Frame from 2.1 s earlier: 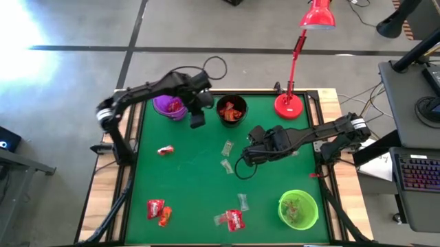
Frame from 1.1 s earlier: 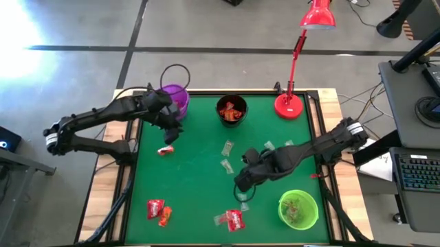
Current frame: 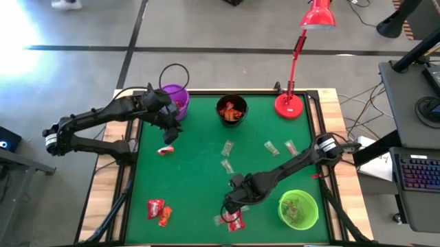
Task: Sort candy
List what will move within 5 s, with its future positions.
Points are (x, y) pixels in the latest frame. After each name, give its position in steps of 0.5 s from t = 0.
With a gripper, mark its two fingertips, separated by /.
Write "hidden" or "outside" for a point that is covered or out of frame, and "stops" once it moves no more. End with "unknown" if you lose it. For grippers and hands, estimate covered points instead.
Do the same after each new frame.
clear-wrapped candy: (243, 202) (243, 202) (243, 202) hidden hidden hidden hidden hidden hidden hidden (294, 215)
robot's right gripper: (236, 201)/(242, 197) (239, 201)/(245, 196) (242, 200)/(246, 196) (244, 198)/(244, 198) (252, 193)/(252, 193) (272, 197)/(272, 197) (294, 204)/(294, 204) (297, 209)/(297, 209) (296, 209)/(301, 207) (298, 192)/(303, 190) (290, 173)/(295, 169)

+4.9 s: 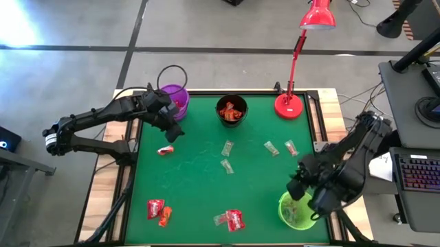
orange-wrapped candy: (165, 216) (165, 216) (165, 216) hidden hidden hidden hidden hidden hidden hidden (208, 162)
robot's left gripper: (181, 130)/(184, 134) (179, 143)/(184, 147) (170, 177)/(177, 181) (168, 202)/(175, 206) (162, 211)/(170, 215) (163, 211)/(170, 215) (162, 212)/(170, 215) (164, 212)/(169, 214) (167, 214)/(167, 214) (179, 209)/(179, 209) (198, 178)/(198, 178)
robot's right gripper: (291, 176)/(296, 172) (289, 156)/(293, 152) (287, 147)/(291, 142) (286, 142)/(290, 137) stops

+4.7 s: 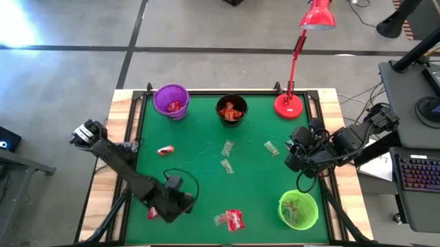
orange-wrapped candy: hidden (208, 162) (217, 129) (223, 110) (227, 108) (229, 110) (230, 113) stops
robot's left gripper: (186, 199)/(186, 199) (207, 163)/(207, 163) (217, 129)/(217, 129) (223, 107)/(223, 107) (226, 104)/(226, 104) (225, 103)/(226, 105) (221, 106)/(222, 111) (206, 114)/(206, 119) (190, 122)/(189, 127) (183, 128)/(182, 134) (182, 127)/(182, 132)
robot's right gripper: (285, 143)/(289, 137) (285, 143)/(288, 137) (284, 139)/(288, 134) (283, 134)/(287, 130) (278, 137)/(284, 133) (275, 137)/(281, 135) (274, 134)/(280, 131) (269, 134)/(274, 132) (262, 139)/(267, 137) (239, 151)/(243, 148) (241, 185)/(244, 180)

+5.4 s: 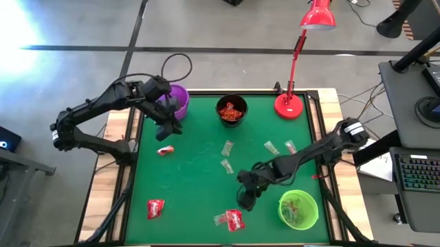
red candy packet: (235, 220) (235, 220) (235, 220) (235, 220) (234, 221) (237, 219) (237, 202) (230, 167) (225, 130) (225, 121) (224, 119)
robot's left gripper: (182, 129)/(182, 133) (179, 136)/(178, 141) (177, 135)/(176, 141) (178, 135)/(176, 141) (178, 136)/(176, 141) (175, 137)/(173, 143) (175, 138)/(173, 144) (187, 139)/(185, 145) (208, 127)/(208, 131) (218, 122)/(218, 126) (224, 121)/(224, 125)
robot's right gripper: (239, 204)/(242, 198) (237, 207)/(241, 203) (234, 214)/(239, 210) (236, 218)/(241, 214) (233, 218)/(237, 215) (236, 215)/(236, 215) (242, 203)/(242, 203) (233, 163)/(233, 163) (229, 129)/(229, 129) (227, 123)/(227, 123) (227, 123)/(227, 123)

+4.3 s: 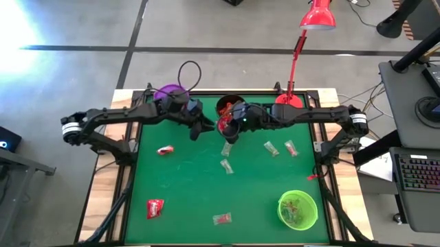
red candy packet: (225, 122) (224, 120) (224, 118) (217, 118) (210, 119) (183, 98) (172, 102) (172, 104) stops
robot's left gripper: (214, 125)/(215, 129) (223, 122)/(223, 125) (223, 121)/(223, 123) (223, 122)/(223, 122) (208, 118)/(208, 118) (181, 98)/(181, 98) (166, 98)/(166, 98) (168, 103)/(168, 103) (166, 102)/(169, 105) (163, 96)/(165, 99) (158, 101)/(161, 104)
robot's right gripper: (228, 123)/(228, 123) (227, 122)/(227, 122) (227, 123)/(227, 123) (227, 121)/(228, 120) (231, 116)/(234, 113) (232, 117)/(235, 113) (232, 117)/(234, 114) (230, 116)/(232, 113) (229, 115)/(231, 112) (227, 116)/(229, 114) (224, 131)/(227, 126)

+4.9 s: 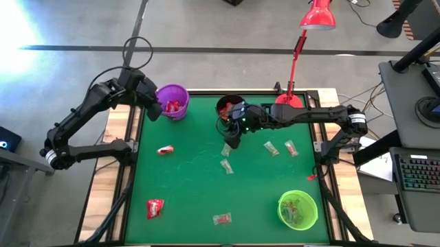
clear-wrapped candy: (227, 166) (227, 166) (227, 166) hidden hidden hidden hidden hidden (263, 189) hidden hidden
robot's right gripper: (224, 129)/(227, 124) (221, 140)/(226, 136) (220, 157)/(226, 154) (222, 169)/(228, 165) (226, 169)/(230, 166) (227, 170)/(229, 169) (227, 173)/(227, 173) (242, 182)/(242, 182) (274, 199)/(274, 199) (291, 211)/(291, 211) (291, 208)/(294, 208)

